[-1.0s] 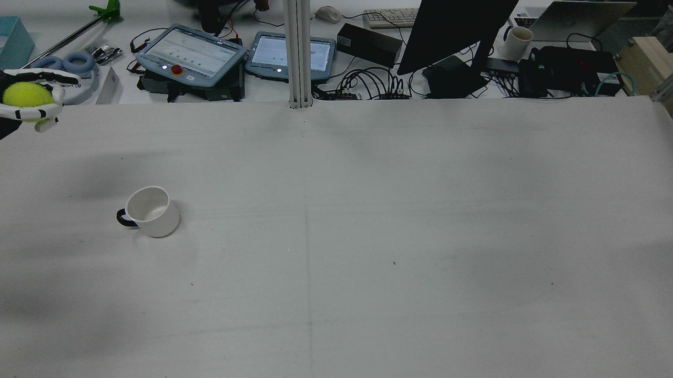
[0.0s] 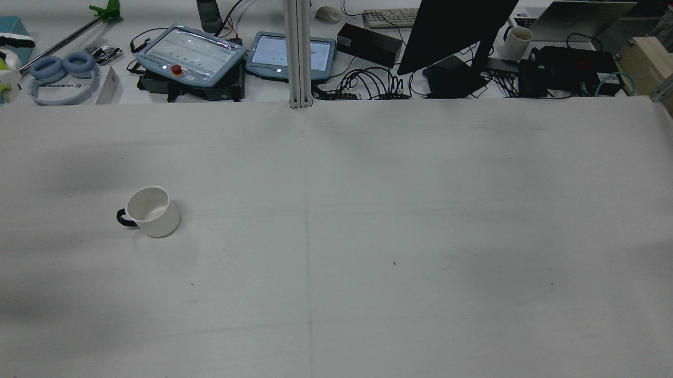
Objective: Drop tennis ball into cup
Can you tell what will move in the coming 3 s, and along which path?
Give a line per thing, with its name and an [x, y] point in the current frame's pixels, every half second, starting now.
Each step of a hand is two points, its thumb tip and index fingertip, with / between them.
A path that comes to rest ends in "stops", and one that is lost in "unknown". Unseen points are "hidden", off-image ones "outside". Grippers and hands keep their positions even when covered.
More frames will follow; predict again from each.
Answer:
yellow-green tennis ball: [0, 76] [78, 127] [98, 144] [111, 156] [122, 167] [141, 195] [151, 209]
black and white robot hand: [18, 77]/[7, 101] [105, 133]/[95, 152] [122, 151]/[114, 167] [136, 160]/[138, 173] [139, 159]/[151, 144] [141, 157]/[151, 125] [142, 156]/[151, 116]

